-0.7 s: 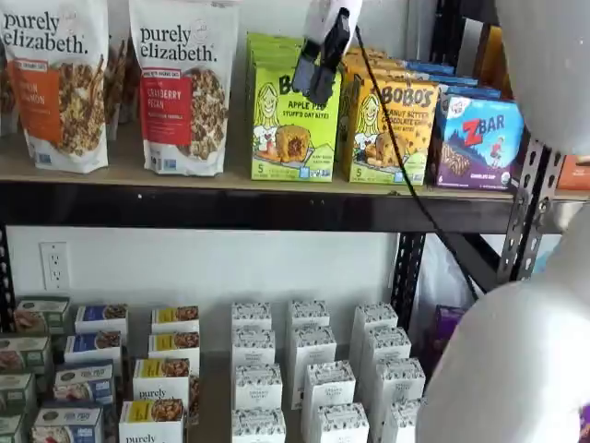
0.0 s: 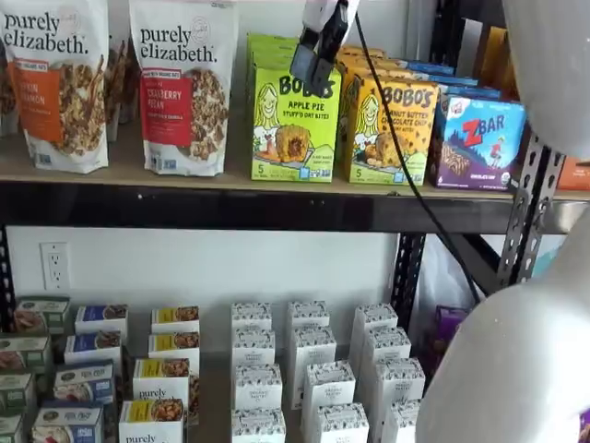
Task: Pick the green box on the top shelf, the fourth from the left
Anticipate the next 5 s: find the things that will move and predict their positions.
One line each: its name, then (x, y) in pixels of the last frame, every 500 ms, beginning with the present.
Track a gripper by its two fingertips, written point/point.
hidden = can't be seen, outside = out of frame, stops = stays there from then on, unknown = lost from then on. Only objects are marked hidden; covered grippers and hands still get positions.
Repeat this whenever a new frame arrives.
robot gripper: (314, 93)/(297, 76) (309, 86)/(295, 65) (304, 78)/(292, 55) (302, 78)/(292, 54) (302, 82)/(292, 58) (303, 89)/(294, 64) (301, 96)/(293, 65) (299, 104)/(292, 67) (296, 109)/(292, 68) (293, 111)/(292, 70) (291, 111)/(291, 75)

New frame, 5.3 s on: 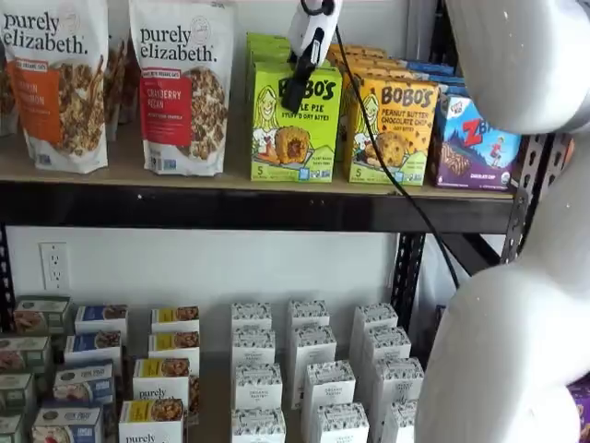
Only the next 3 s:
green Bobo's apple pie box: (295, 123) (294, 121) (293, 120) (296, 118) (309, 111) (325, 117) (338, 124)
robot gripper: (289, 111)/(290, 78) (289, 109)/(289, 89) (288, 107)/(288, 89) (291, 103)/(291, 85) (305, 95)/(303, 78) (321, 101)/(319, 84) (335, 109)/(331, 90)

